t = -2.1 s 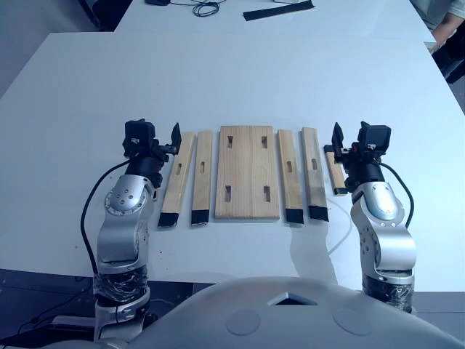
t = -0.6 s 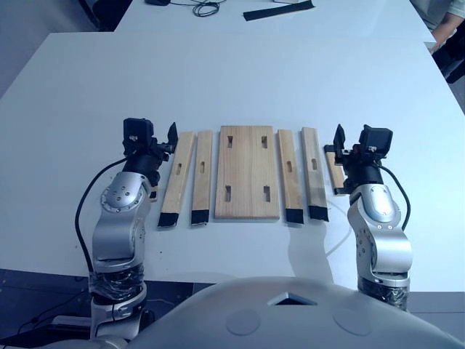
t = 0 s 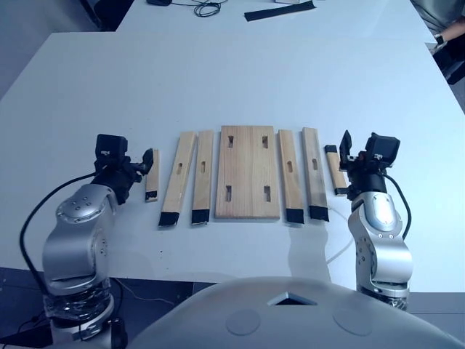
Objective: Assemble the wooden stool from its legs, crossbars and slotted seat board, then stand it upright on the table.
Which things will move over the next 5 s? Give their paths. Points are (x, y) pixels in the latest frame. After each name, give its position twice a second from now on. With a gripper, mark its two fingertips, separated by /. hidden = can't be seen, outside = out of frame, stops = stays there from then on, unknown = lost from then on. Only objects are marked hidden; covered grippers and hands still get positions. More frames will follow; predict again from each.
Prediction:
short wooden crossbar with one black end: (152, 176) (152, 176) (152, 176) (148, 173) (143, 170) (194, 18) (284, 87) (302, 110) (301, 121) (300, 133) (311, 137)
left gripper: (121, 143)/(151, 148) (125, 158)/(153, 161) (132, 174)/(159, 177) (132, 171)/(153, 174) (133, 169)/(147, 171) (185, 19)/(201, 25) (265, 92)/(276, 110) (281, 114)/(290, 135) (281, 124)/(290, 146) (281, 135)/(289, 156) (267, 135)/(277, 155)
right gripper: (347, 129)/(373, 132) (344, 133)/(371, 136) (345, 135)/(372, 138) (347, 134)/(374, 137) (348, 133)/(376, 136) (341, 81)/(360, 79) (317, 122)/(316, 102) (305, 132)/(301, 109) (296, 134)/(292, 114) (287, 136)/(284, 118) (297, 139)/(296, 123)

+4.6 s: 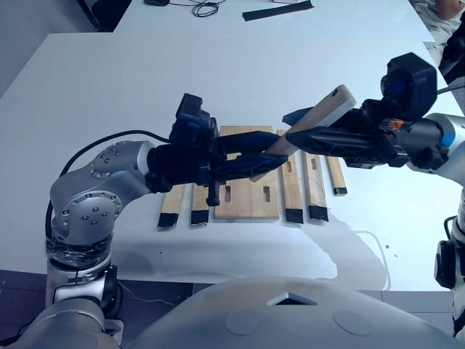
short wooden crossbar with one black end: (300, 135) (314, 137) (327, 139) (330, 148) (329, 159) (327, 161) (324, 158) stops
left gripper: (281, 137)/(289, 158) (264, 134)/(274, 154) (247, 131)/(258, 150) (244, 132)/(256, 150) (245, 133)/(256, 151) (245, 133)/(257, 151) (246, 132)/(258, 150) (246, 131)/(258, 149) (246, 131)/(258, 147) stops
right gripper: (286, 136)/(282, 119) (300, 140)/(299, 124) (314, 145)/(317, 130) (317, 154)/(320, 140) (317, 165)/(320, 150) (316, 167)/(318, 153) (312, 163)/(315, 150) (310, 158)/(313, 145) (310, 154)/(315, 135) (309, 149)/(317, 126) (300, 137)/(309, 112)

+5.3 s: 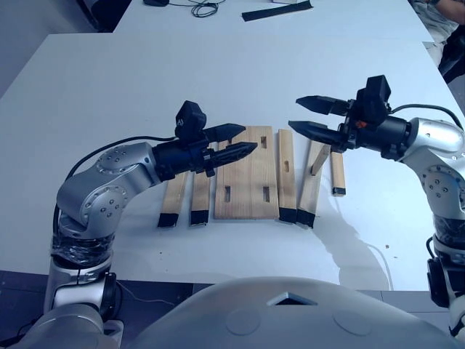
short wooden crossbar with one black end: (321, 159) (321, 159) (321, 159) (321, 159) (320, 157) (320, 152) (321, 152) (317, 152) (315, 147) (322, 83) (338, 45)
slotted wooden leg with black tip: (312, 180) (312, 180) (312, 180) (312, 180) (312, 177) (312, 172) (313, 172) (311, 172) (309, 165) (293, 106) (264, 80)
left gripper: (246, 128)/(258, 144) (247, 128)/(259, 145) (246, 129)/(258, 145) (243, 130)/(255, 146) (240, 133)/(252, 148) (237, 135)/(249, 150) (234, 135)/(247, 149) (233, 134)/(246, 149) (231, 130)/(245, 144) (214, 115)/(226, 125) (240, 104)/(248, 116)
right gripper: (288, 122)/(296, 101) (279, 144)/(286, 123) (280, 123)/(287, 93) (289, 191)/(292, 167) (303, 230)/(304, 210) (320, 220)/(324, 195) (319, 205)/(331, 180) (306, 198)/(326, 182) (311, 187)/(328, 177) (301, 141)/(321, 132) (307, 138)/(322, 120)

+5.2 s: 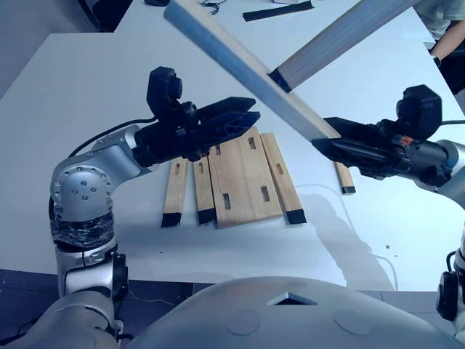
short wooden crossbar with one black end: (344, 34) (340, 52) (332, 71) (328, 76) (308, 66) (265, 37) (222, 9) (225, 39) (228, 70) (232, 102) (240, 133)
slotted wooden leg with black tip: (251, 74) (246, 89) (241, 104) (240, 111) (225, 103) (187, 76) (149, 49) (153, 67) (157, 85) (161, 105) (174, 127)
wooden seat board with four slots: (240, 177) (240, 177) (240, 177) (240, 177) (240, 177) (240, 177) (240, 177) (243, 174) (246, 170) stops
left gripper: (256, 101)/(261, 114) (248, 89)/(261, 104) (262, 94)/(267, 111) (264, 99)/(268, 116) (248, 91)/(252, 107) (209, 62)/(214, 79) (171, 34)/(177, 50) (176, 56)/(182, 74) (182, 77)/(188, 97) (189, 100)/(194, 122) (201, 123)/(203, 148)
right gripper: (312, 142)/(323, 119) (307, 155)/(315, 132) (300, 167)/(306, 143) (298, 171)/(303, 145) (291, 164)/(298, 139) (277, 147)/(288, 123) (263, 129)/(278, 108) (267, 127)/(281, 105) (271, 126)/(284, 102) (286, 121)/(301, 96) (319, 113)/(341, 89)

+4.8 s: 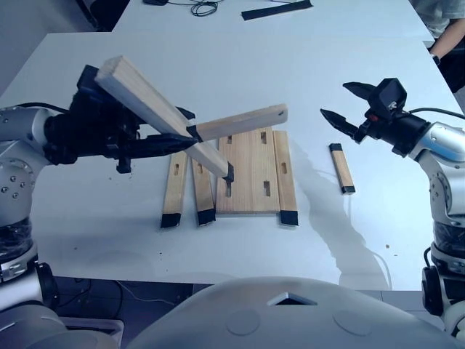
short wooden crossbar with one black end: (237, 124) (245, 146) (244, 155) (247, 163) (252, 166) (254, 155) stops
slotted wooden leg with black tip: (166, 119) (186, 140) (192, 149) (198, 157) (204, 159) (208, 150) stops
slotted wooden leg with black tip: (177, 180) (177, 180) (177, 180) (177, 180) (176, 180) (175, 181) (175, 181) (177, 180) (168, 178) (171, 159) (203, 73)
wooden seat board with four slots: (247, 168) (247, 168) (247, 168) (248, 167) (249, 163) (251, 153) stops
left gripper: (195, 116)/(198, 140) (208, 135)/(210, 159) (210, 143)/(212, 166) (216, 151)/(217, 173) (220, 157)/(221, 180) (218, 166)/(220, 187) (190, 142)/(201, 170) (164, 180)/(186, 192) (154, 192)/(175, 202) (161, 165)/(179, 175) (195, 75)/(214, 99)
right gripper: (320, 109)/(343, 84) (317, 119)/(339, 95) (312, 123)/(333, 100) (310, 127)/(330, 104) (305, 135)/(324, 111) (300, 142)/(318, 119) (304, 150)/(322, 127) (319, 154)/(341, 134) (315, 153)/(338, 133) (317, 144)/(340, 123) (339, 113)/(359, 89)

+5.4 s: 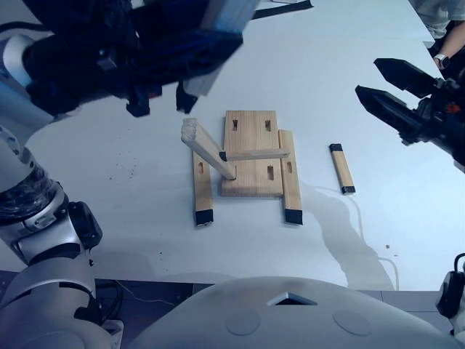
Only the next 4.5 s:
slotted wooden leg with black tip: (229, 4) (283, 60) (338, 116) (334, 122) (329, 128) (328, 136) (348, 140) (331, 143) (319, 150) (316, 153)
left gripper: (222, 4)/(243, 38) (243, 74)/(260, 108) (265, 145)/(278, 179) (264, 149)/(275, 182) (263, 153)/(273, 186) (261, 156)/(265, 188) (242, 175)/(245, 212) (225, 182)/(226, 216) (218, 178)/(219, 210) (217, 175)/(218, 207)
right gripper: (356, 88)/(374, 61) (333, 117)/(334, 78) (310, 146)/(294, 95) (302, 152)/(290, 108) (293, 157)/(285, 122) (292, 162)/(288, 134) (319, 161)/(321, 136) (309, 158)/(314, 135) (298, 163)/(303, 141) (295, 167)/(300, 145)

